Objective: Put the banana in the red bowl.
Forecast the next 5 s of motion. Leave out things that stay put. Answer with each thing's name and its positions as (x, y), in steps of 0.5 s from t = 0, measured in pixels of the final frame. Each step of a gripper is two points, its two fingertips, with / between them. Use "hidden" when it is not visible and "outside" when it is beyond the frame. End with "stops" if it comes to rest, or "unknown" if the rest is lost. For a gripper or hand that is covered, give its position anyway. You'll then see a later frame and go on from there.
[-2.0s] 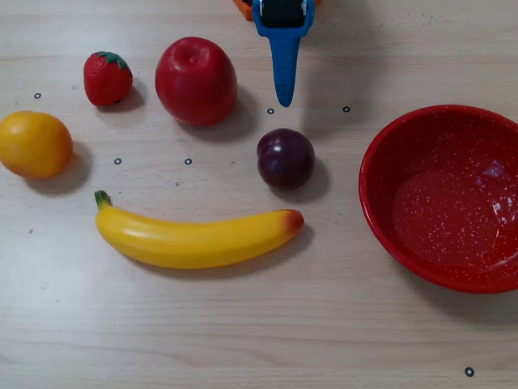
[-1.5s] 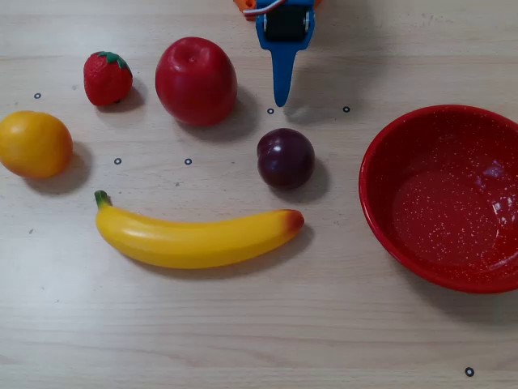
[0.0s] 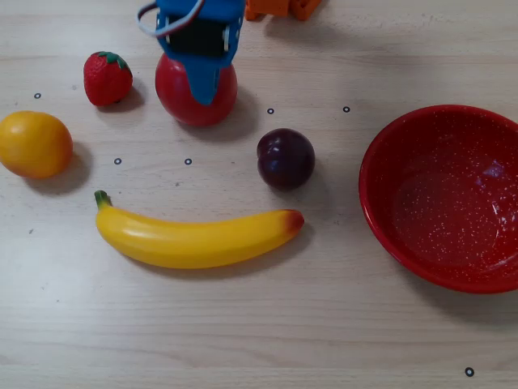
yellow banana: (197, 239) (197, 239) (197, 239) (197, 239) (197, 239) (197, 239) (196, 238) (195, 234) (191, 224) (187, 211) (227, 113)
blue robot gripper: (205, 103)/(207, 96) (198, 195)/(201, 141) (192, 276)/(196, 181) (195, 309)/(197, 206) (192, 323)/(196, 217) (189, 315)/(194, 217) (190, 294)/(194, 217) (189, 277)/(192, 216) (184, 265)/(188, 207) (177, 254)/(182, 196) (214, 158)/(219, 99)

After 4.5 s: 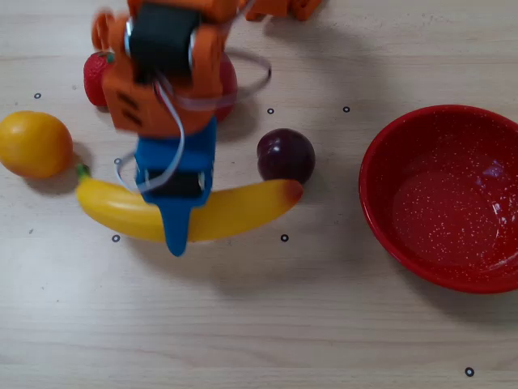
yellow banana: (187, 211) (227, 113) (385, 105) (488, 146) (471, 177) (463, 203) (467, 192) (466, 191) (467, 187) stops
blue robot gripper: (177, 254)/(182, 196) (214, 158)/(219, 99) (402, 138)/(391, 88) (516, 159)/(501, 122) (516, 184)/(474, 153) (495, 186)/(449, 157) (403, 112)/(397, 108) (327, 101)/(325, 97) (284, 115)/(284, 109) (279, 111)/(279, 105) (279, 106)/(279, 101)

